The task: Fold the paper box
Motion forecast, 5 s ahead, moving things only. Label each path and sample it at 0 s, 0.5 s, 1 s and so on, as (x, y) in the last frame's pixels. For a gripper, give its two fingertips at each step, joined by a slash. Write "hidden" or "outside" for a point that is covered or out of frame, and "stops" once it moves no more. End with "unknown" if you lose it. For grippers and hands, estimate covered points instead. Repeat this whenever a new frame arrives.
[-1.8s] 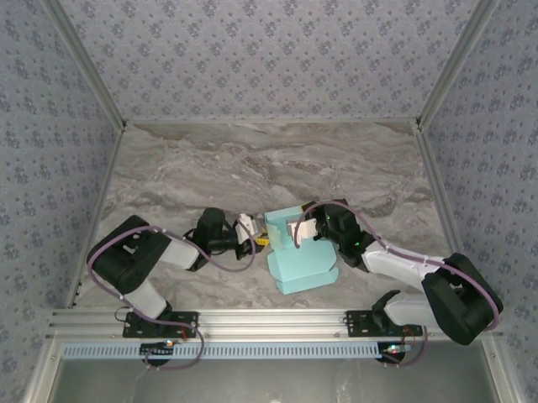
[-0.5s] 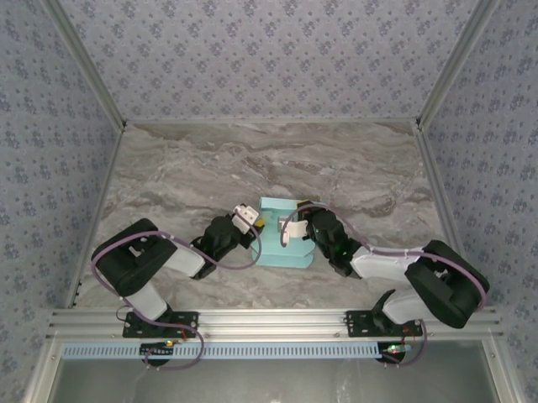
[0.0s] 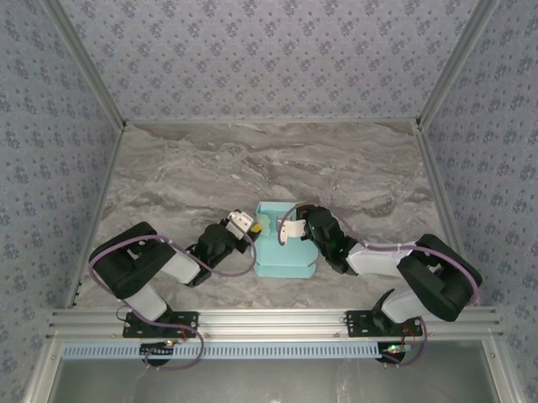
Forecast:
robot's left gripper: (246, 214)/(258, 224) (242, 211)/(255, 219) (234, 213)/(248, 222) (228, 206)/(247, 218) (254, 209)/(268, 221) (257, 205)/(266, 211) (252, 205)/(262, 210) (254, 207)/(255, 207) (267, 205)/(268, 205) (275, 208)/(275, 208) (275, 207)/(276, 207)
robot's right gripper: (297, 206)/(297, 205) (299, 205)/(299, 204) (298, 206)/(298, 205) (299, 207)/(299, 206) (301, 205)/(301, 204) (295, 208)/(295, 207) (291, 208)/(291, 208) (289, 211)/(289, 208) (300, 208)/(308, 189) (287, 209)/(295, 204) (275, 206)/(284, 203)

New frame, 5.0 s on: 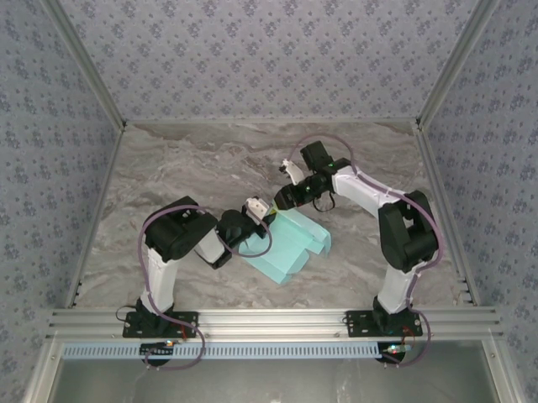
mint green paper box: (286, 240) (283, 239) (278, 239) (279, 241) (279, 243) (278, 243) (277, 241) (277, 240) (266, 231) (256, 224) (253, 221)
robot's left gripper: (275, 207)/(276, 207) (267, 209)/(273, 215) (271, 205)/(272, 206) (273, 206)/(275, 208) (274, 208)/(276, 210) (271, 205)/(278, 211) (273, 208)/(274, 209) (273, 207)/(274, 208) (252, 204)/(254, 204) (240, 195)/(241, 196) (243, 199)/(244, 200)
robot's right gripper: (275, 206)/(284, 203) (273, 207)/(280, 204) (271, 207)/(280, 205) (274, 208)/(283, 208) (274, 208)/(283, 209) (275, 208)/(285, 210) (275, 207)/(285, 209) (275, 207)/(286, 210) (295, 200)/(307, 194) (304, 220)/(312, 210) (288, 222)/(293, 212)

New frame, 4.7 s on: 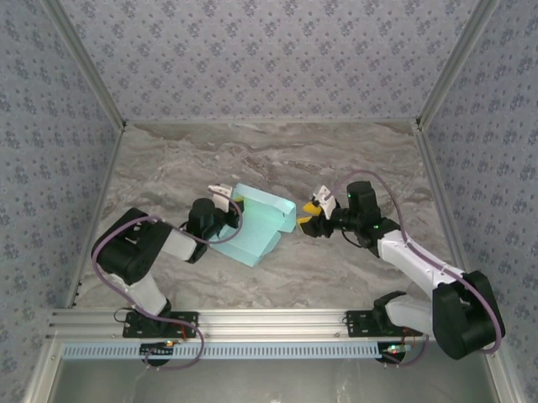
mint green paper box: (253, 222) (253, 221) (253, 219) (253, 218) (260, 222) (260, 222) (259, 221) (258, 217) (259, 208) stops
robot's right gripper: (297, 221)/(304, 209) (286, 217)/(290, 208) (283, 214)/(291, 204) (283, 219)/(293, 205) (300, 209)/(316, 195) (291, 210)/(307, 201) (283, 213)/(299, 206) (288, 217)/(307, 206) (303, 222)/(322, 207) (295, 205)/(312, 189) (284, 205)/(298, 189)

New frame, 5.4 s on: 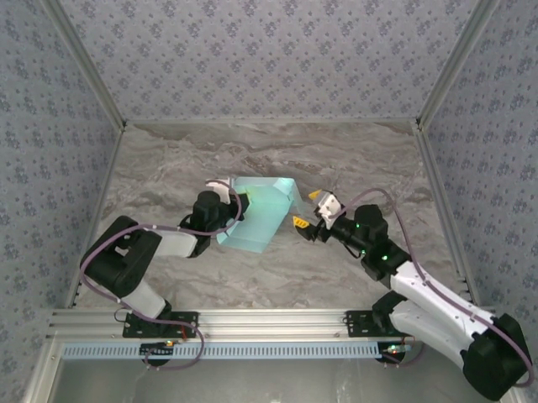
robot's left gripper: (246, 194)/(247, 194) (247, 196)/(248, 196) (245, 198)/(246, 198) (239, 198)/(240, 198) (237, 200)/(239, 200) (231, 202)/(233, 202) (238, 203)/(239, 203) stops
robot's right gripper: (294, 217)/(309, 197) (302, 205)/(313, 192) (279, 204)/(286, 195) (271, 200)/(279, 193) (277, 186)/(283, 183) (273, 184)/(278, 183) (270, 196)/(284, 189) (273, 208)/(287, 197) (282, 209)/(294, 197) (280, 201)/(288, 195) (274, 190)/(282, 185)

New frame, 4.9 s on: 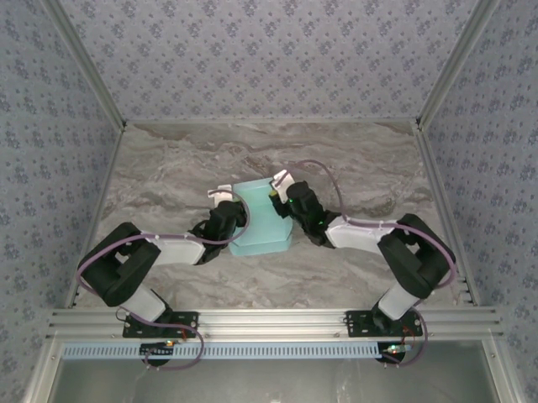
robot's right gripper: (274, 191)/(283, 186) (281, 186)/(283, 185) (282, 188)/(291, 186) (278, 205)/(293, 196) (288, 197)/(302, 190) (281, 188)/(287, 184) (283, 184)/(285, 183) (283, 192)/(293, 189) (281, 202)/(296, 193) (287, 204)/(296, 197) (284, 190)/(285, 190)

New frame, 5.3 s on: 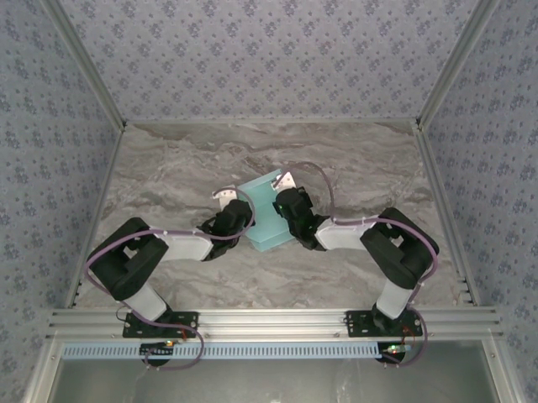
mint green paper box: (268, 211) (275, 213) (277, 218) (278, 216) (276, 215) (276, 212) (295, 205) (298, 218) (294, 227) (289, 236) (283, 224)
robot's left gripper: (244, 205)/(245, 205) (248, 210)/(250, 210) (252, 211)/(253, 211) (254, 209)/(255, 208) (251, 211)/(252, 210) (250, 212)/(251, 211) (236, 210)/(257, 195) (203, 211)/(230, 204) (222, 212)/(249, 223) (236, 221)/(253, 220) (254, 236)/(269, 231)
robot's right gripper: (287, 187)/(289, 186) (292, 190)/(293, 189) (289, 193)/(296, 189) (293, 199)/(309, 189) (305, 208)/(320, 216) (291, 230)/(295, 233) (314, 218)/(314, 218) (323, 216)/(323, 215) (312, 219)/(312, 218) (303, 214)/(303, 214) (307, 205)/(307, 204)

